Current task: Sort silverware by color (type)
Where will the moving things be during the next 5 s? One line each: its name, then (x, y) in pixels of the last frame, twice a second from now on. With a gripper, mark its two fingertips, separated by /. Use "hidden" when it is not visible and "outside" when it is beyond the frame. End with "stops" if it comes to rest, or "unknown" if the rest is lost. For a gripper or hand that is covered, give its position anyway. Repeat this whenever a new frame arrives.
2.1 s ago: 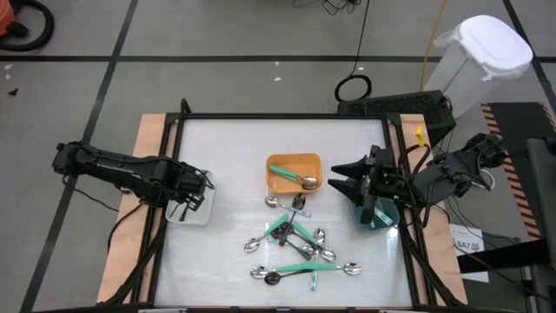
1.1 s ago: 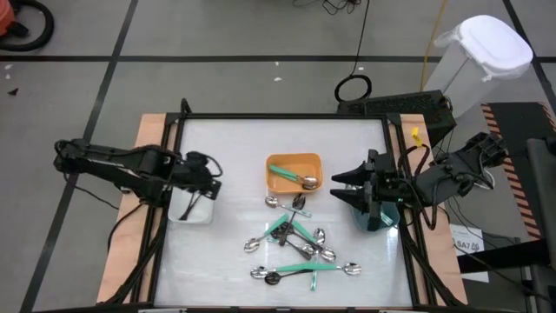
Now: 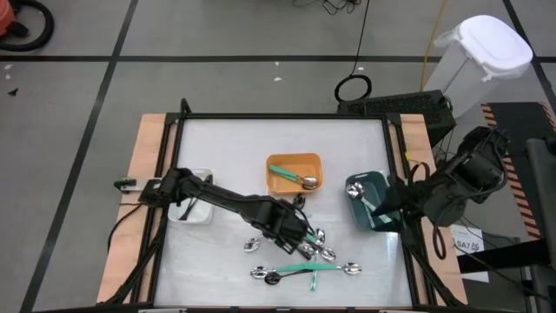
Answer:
green-handled metal spoon: (266, 233) (266, 233) (266, 233) (266, 233) (265, 234) (266, 233) (268, 232) (275, 232) (286, 235) (297, 238) (307, 240)
robot's left gripper: (270, 227)/(280, 236) (269, 225)/(280, 237) (259, 225)/(268, 236) (260, 228)/(268, 238) (261, 223)/(269, 234) (260, 226)/(267, 235) (265, 230)/(267, 232) (269, 224)/(270, 226) (283, 225)/(284, 227) (288, 241)/(289, 243) (303, 239)/(304, 241)
robot's right gripper: (373, 230)/(371, 218) (378, 234)/(376, 221) (378, 234)/(376, 221) (376, 232)/(374, 220) (374, 231)/(373, 219) (370, 234)/(370, 223) (370, 234)/(370, 223) (367, 234)/(367, 223) (357, 242)/(357, 229) (345, 249)/(345, 233) (337, 244)/(336, 227)

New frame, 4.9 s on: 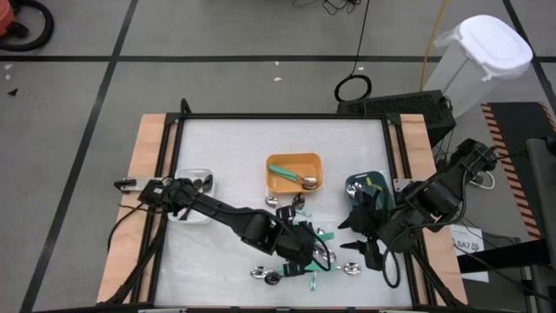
green-handled metal spoon: (307, 240) (308, 239) (308, 239) (308, 239) (308, 238) (311, 231) (304, 211) (298, 177) (295, 171) (294, 176) (294, 178)
robot's left gripper: (303, 239)/(304, 241) (306, 238)/(306, 240) (306, 236)/(307, 238) (307, 236)/(307, 238) (307, 231)/(309, 237) (294, 219)/(299, 232) (275, 196)/(280, 209) (263, 171)/(269, 184) (261, 151)/(267, 164) (265, 152)/(271, 165) (266, 157)/(271, 170)
robot's right gripper: (339, 245)/(338, 228) (331, 243)/(330, 227) (331, 239)/(330, 224) (330, 238)/(329, 228) (330, 236)/(330, 231) (336, 232)/(336, 226) (331, 215)/(332, 211) (321, 180)/(322, 175) (313, 173)/(313, 169) (313, 174)/(312, 170) (306, 171)/(305, 163)

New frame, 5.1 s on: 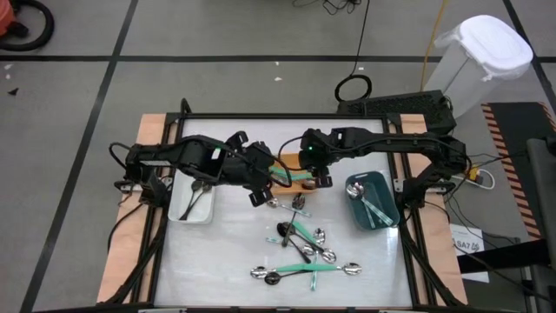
robot's left gripper: (266, 159)/(271, 172) (263, 174)/(269, 188) (269, 192)/(273, 206) (293, 232)/(295, 247) (313, 254)/(316, 272) (312, 262)/(315, 282) (310, 264)/(311, 282) (312, 259)/(313, 273) (312, 262)/(312, 272) (311, 267)/(311, 273) (315, 264)/(315, 269)
robot's right gripper: (308, 171)/(306, 162) (312, 176)/(314, 165) (328, 211)/(331, 201) (349, 243)/(350, 232) (370, 268)/(369, 256) (381, 271)/(380, 258) (379, 268)/(378, 255) (378, 267)/(378, 255) stops

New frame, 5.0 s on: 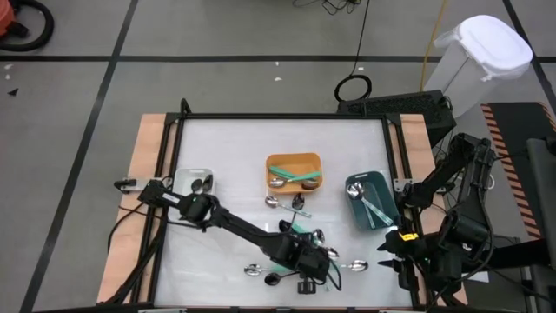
green-handled metal spoon: (339, 266) (340, 255) (336, 230) (320, 197) (301, 177) (295, 176) (294, 177) hidden (294, 177) stops
robot's left gripper: (315, 264)/(315, 269) (316, 256)/(317, 260) (315, 238)/(317, 242) (298, 208)/(300, 212) (278, 174)/(280, 179) (272, 175)/(274, 178) (274, 176)/(277, 181) (276, 180)/(279, 185) (287, 222)/(290, 228) (289, 263)/(294, 268) (291, 260)/(294, 267)
robot's right gripper: (378, 263)/(378, 250) (378, 263)/(378, 251) (380, 263)/(379, 250) (380, 261)/(380, 249) (371, 247)/(373, 236) (369, 240)/(372, 230) (367, 237)/(370, 226) (367, 237)/(370, 227) (370, 242)/(373, 231) (368, 240)/(370, 229) (358, 253)/(364, 245)

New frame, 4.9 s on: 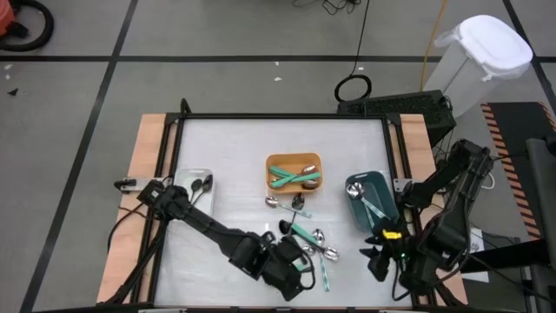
green-handled metal spoon: (315, 242) (315, 242) (315, 242) (315, 242) (316, 242) (319, 244) (322, 243) (321, 235) (316, 226) (310, 225) (304, 231)
robot's left gripper: (290, 262)/(294, 270) (292, 237)/(292, 246) (283, 216)/(282, 225) (271, 244)/(271, 253) (244, 239)/(243, 247) (245, 238)/(244, 247) (245, 237)/(245, 245) (246, 234)/(246, 243) (248, 229)/(248, 237) stops
robot's right gripper: (359, 249)/(364, 241) (347, 261)/(358, 255) (320, 265)/(334, 262) (317, 264)/(331, 260) (322, 263)/(327, 262) (326, 262)/(328, 261) (330, 259)/(332, 259) (331, 257)/(333, 256) (327, 252)/(329, 251) (319, 253)/(320, 252) (313, 255)/(314, 254)

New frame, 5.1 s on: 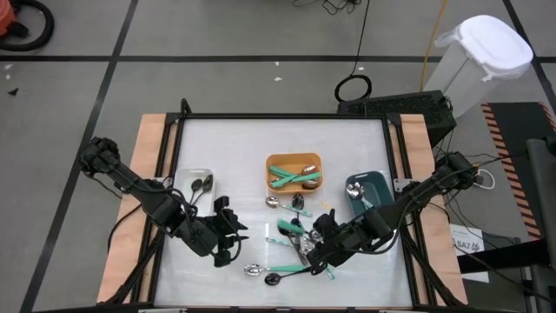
green-handled metal spoon: (303, 232) (308, 230) (320, 239) (334, 237) stops
metal spoon with patterned teal handle: (316, 255) (317, 255) (316, 243) (319, 226) (366, 203) (373, 206) stops
robot's left gripper: (248, 229)/(248, 238) (262, 225)/(262, 243) (282, 230)/(282, 252) (279, 223)/(282, 245) (277, 222)/(281, 243) (279, 217)/(283, 237) (279, 218)/(283, 238) (279, 218)/(283, 238) (278, 218)/(283, 238) (274, 218)/(280, 237) (267, 229)/(271, 249)
robot's right gripper: (313, 255)/(314, 254) (314, 254)/(315, 253) (312, 247)/(314, 246) (320, 233)/(321, 232) (363, 206)/(365, 205) (378, 208)/(380, 207) (382, 206)/(384, 204) (378, 207)/(379, 205) (373, 205)/(378, 200) (344, 205)/(352, 203) (330, 228)/(339, 228)

